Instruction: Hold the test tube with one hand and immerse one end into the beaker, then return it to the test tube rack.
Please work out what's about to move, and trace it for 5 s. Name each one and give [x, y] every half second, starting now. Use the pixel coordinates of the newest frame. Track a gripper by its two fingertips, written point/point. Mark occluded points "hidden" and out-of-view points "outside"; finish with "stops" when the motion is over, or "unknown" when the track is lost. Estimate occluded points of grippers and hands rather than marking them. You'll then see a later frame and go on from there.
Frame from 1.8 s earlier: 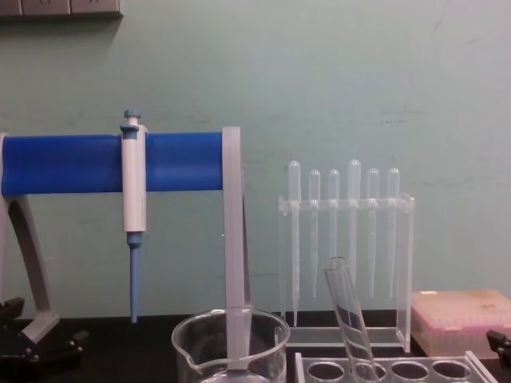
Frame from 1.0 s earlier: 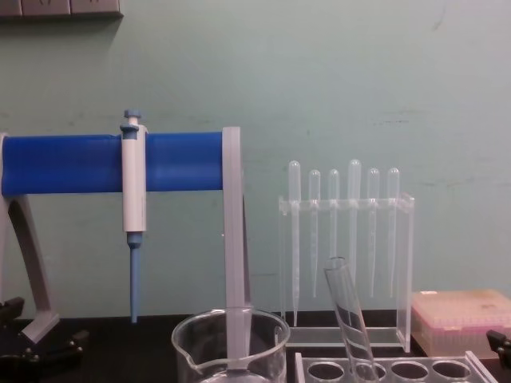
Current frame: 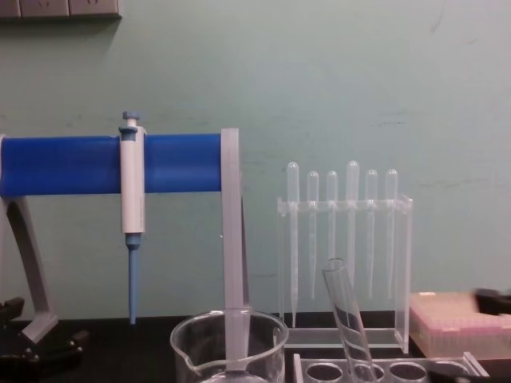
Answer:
glass test tube: [355, 335] [355, 335] [355, 335] [361, 324] [369, 300] [384, 240] [382, 248] stops
right gripper: [431, 378]/[477, 301] [364, 358]/[410, 294] [298, 338]/[343, 288] [315, 302]/[347, 272] [334, 253]/[354, 240] [354, 173]/[372, 168] [353, 179]/[370, 175] stops

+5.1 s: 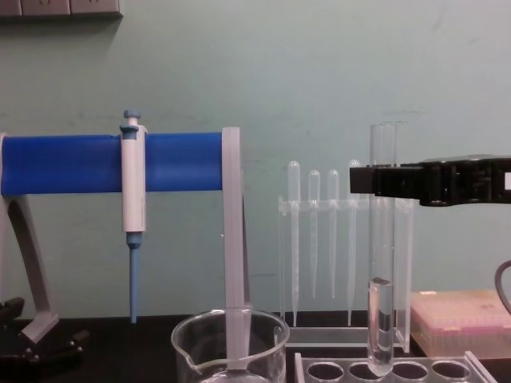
glass test tube: [381, 250] [381, 250] [381, 250] [381, 250] [376, 244] [354, 216] [306, 204] [246, 242] [234, 292] [233, 307] [232, 310]
right gripper: [353, 180]/[370, 176] [353, 180]/[370, 176] [353, 180]/[370, 176] [353, 180]/[370, 176] [349, 174]/[366, 171] [328, 145]/[346, 143] [279, 135]/[298, 132] [217, 181]/[237, 175] [205, 241]/[228, 232] [204, 260]/[226, 249] [204, 264]/[226, 253]

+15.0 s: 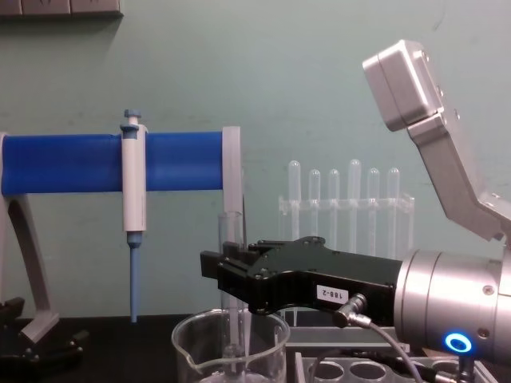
glass test tube: [232, 310] [232, 310] [231, 283] [267, 262] [329, 258] [391, 254] [384, 278] [376, 302] [366, 313] [355, 323] [349, 330]
right gripper: [204, 264]/[226, 253] [204, 264]/[226, 253] [201, 228]/[223, 219] [237, 201]/[258, 193] [302, 195]/[322, 188] [366, 189]/[385, 183] [357, 221]/[377, 213] [349, 252]/[369, 243] [344, 272]/[373, 255] [338, 292]/[377, 267] [365, 318]/[401, 284]

